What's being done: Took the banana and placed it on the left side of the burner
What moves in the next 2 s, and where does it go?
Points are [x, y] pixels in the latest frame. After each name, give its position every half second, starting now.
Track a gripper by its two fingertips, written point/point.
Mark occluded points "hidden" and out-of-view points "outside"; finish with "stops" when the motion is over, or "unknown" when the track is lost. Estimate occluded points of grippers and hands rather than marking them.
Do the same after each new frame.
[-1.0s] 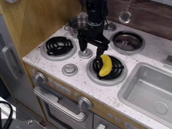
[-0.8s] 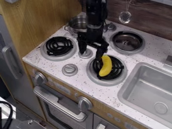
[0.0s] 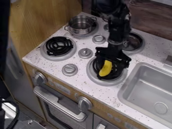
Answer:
yellow toy banana: [106, 65] [102, 65] [101, 64] [84, 55] [67, 46]
black robot gripper: [100, 69]/[117, 76] [93, 70]/[108, 74] [95, 68]/[106, 72] [77, 60]/[90, 62] [59, 51]/[73, 53]

